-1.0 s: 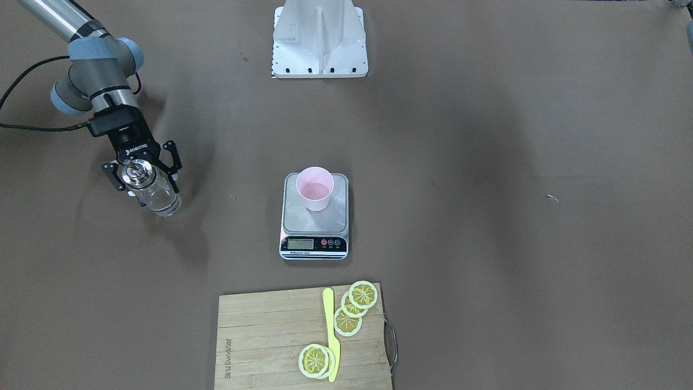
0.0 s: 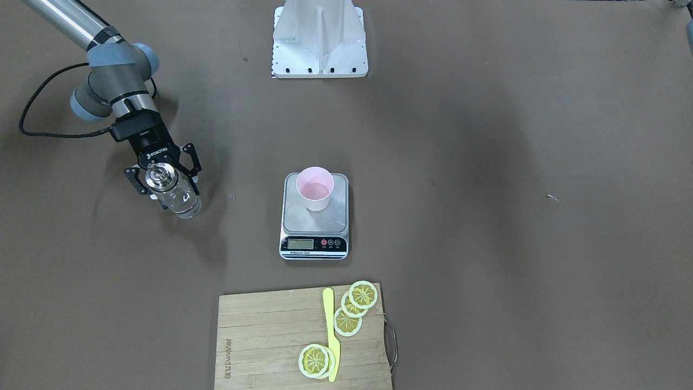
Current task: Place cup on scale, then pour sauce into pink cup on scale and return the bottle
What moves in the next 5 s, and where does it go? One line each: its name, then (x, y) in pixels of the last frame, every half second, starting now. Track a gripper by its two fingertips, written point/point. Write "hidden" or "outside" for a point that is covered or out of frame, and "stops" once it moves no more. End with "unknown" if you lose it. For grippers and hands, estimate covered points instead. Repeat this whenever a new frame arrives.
robot's right gripper: (197, 197)/(168, 209) (197, 198)/(168, 210) (195, 201)/(167, 212) (198, 198)/(164, 212) (198, 192)/(157, 209) (195, 190)/(154, 207) (203, 183)/(165, 200) (191, 177)/(152, 195) (184, 169)/(145, 187) (173, 159)/(135, 177) (152, 145)/(112, 163)

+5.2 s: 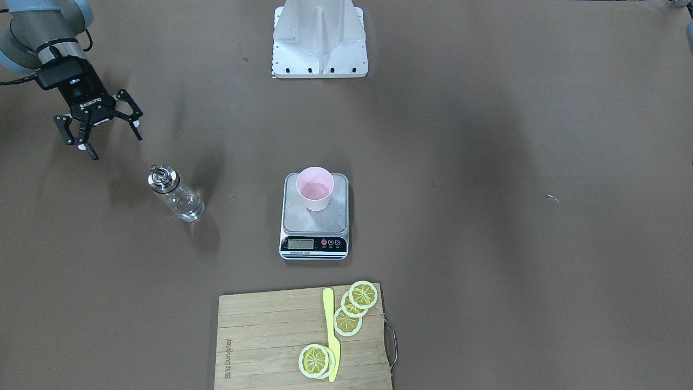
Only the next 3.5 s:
robot's right gripper: (140, 141)/(98, 159) (95, 154)/(49, 171) (29, 175)/outside outside outside outside outside outside

